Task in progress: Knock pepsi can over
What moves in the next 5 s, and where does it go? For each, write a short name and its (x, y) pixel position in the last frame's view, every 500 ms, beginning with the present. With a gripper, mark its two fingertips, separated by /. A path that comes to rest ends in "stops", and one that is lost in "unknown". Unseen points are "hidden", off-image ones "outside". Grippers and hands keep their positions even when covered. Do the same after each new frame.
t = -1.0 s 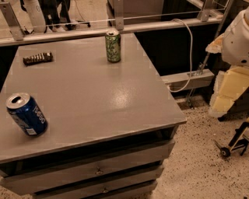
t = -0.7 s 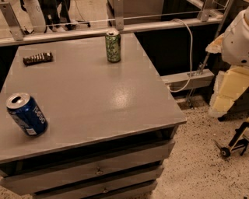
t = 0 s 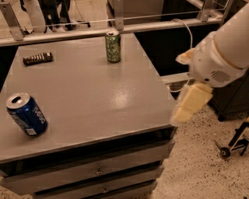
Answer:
blue pepsi can: (27, 115) (27, 115) (27, 115) (27, 115) (27, 115) (27, 115) (27, 115) (26, 112) (25, 107) (31, 99) (38, 93)
robot gripper: (174, 123)/(177, 59) (141, 123)/(148, 60) (118, 124)/(128, 61) (88, 123)/(102, 65) (62, 124)/(80, 70) (42, 126)/(64, 75) (26, 130)/(51, 79) (18, 125)/(48, 77) (16, 116)/(51, 73) (32, 105)/(67, 67) (53, 90)/(86, 58)

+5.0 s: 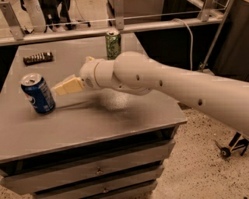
blue pepsi can: (38, 93) (38, 93) (38, 93) (38, 93) (38, 93) (39, 92) (40, 87) (48, 72) (58, 67) (53, 68) (55, 68)
robot gripper: (53, 90)/(86, 58) (60, 92)/(93, 57) (59, 101)/(91, 62) (42, 101)/(76, 62) (25, 102)/(61, 62) (15, 98)/(53, 60) (18, 84)/(60, 53) (31, 75)/(73, 48) (46, 72)/(85, 45) (56, 76)/(93, 43) (69, 83)/(99, 42)

